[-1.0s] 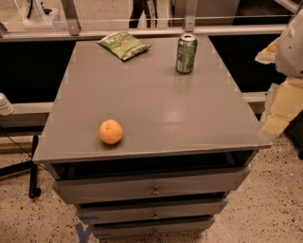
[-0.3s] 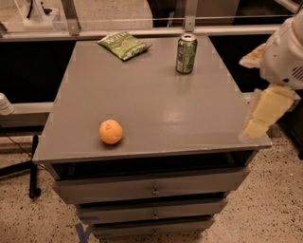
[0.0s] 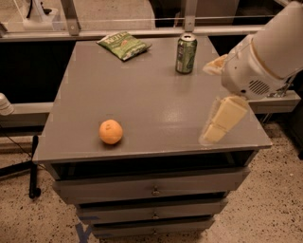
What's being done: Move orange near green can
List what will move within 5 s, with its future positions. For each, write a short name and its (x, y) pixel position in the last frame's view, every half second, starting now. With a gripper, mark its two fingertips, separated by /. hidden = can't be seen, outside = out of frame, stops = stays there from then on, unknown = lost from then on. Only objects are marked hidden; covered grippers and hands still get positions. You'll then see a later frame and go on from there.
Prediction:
orange: (111, 132) (111, 132) (111, 132) (111, 132) (111, 132) (120, 125) (129, 119) (161, 97) (169, 95) (189, 80) (200, 68)
robot gripper: (204, 142)/(204, 69) (158, 143)/(165, 76) (124, 148)/(137, 87) (109, 155)/(124, 97) (102, 155)/(116, 105) (111, 141)/(121, 107) (119, 127)/(125, 108) (151, 106)/(157, 87) (159, 103)/(165, 84) (180, 88)/(187, 71) (190, 74)/(198, 59)

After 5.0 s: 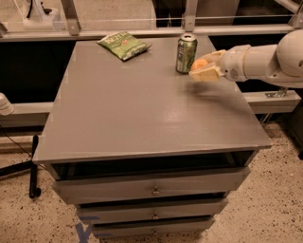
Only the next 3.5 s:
robot gripper: (190, 74)/(198, 59) (190, 71)/(198, 58) (190, 70)/(197, 57) (191, 68)/(198, 57) (190, 69)/(197, 57) (191, 78)/(211, 54) (203, 82)/(227, 50) (214, 84)/(239, 48)

